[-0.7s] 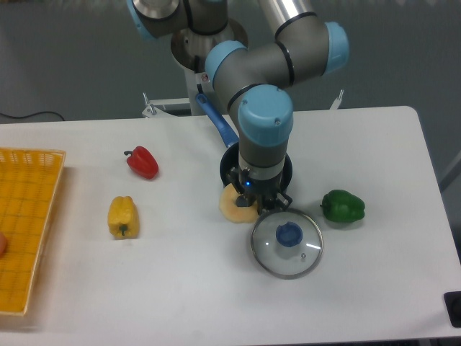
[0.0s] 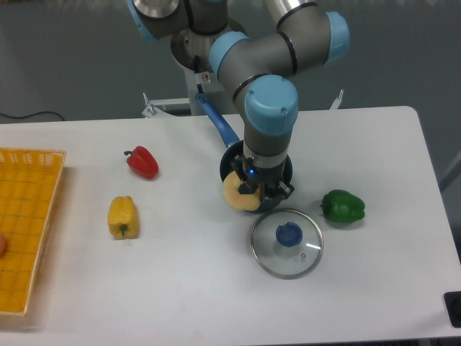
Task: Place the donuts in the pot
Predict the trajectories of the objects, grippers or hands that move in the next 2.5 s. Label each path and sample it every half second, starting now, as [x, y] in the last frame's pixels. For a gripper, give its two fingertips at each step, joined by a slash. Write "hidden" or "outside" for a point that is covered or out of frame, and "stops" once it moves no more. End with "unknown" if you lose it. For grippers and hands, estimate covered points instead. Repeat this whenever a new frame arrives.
plain pale donut: [241, 191] [238, 175] [240, 172] [247, 171] [259, 175] [270, 182]
black robot gripper: [244, 190]/[263, 197] [241, 174]/[259, 183] [244, 172]/[261, 182] [249, 171]/[263, 182] [255, 173]/[268, 185] [259, 177]/[272, 190]

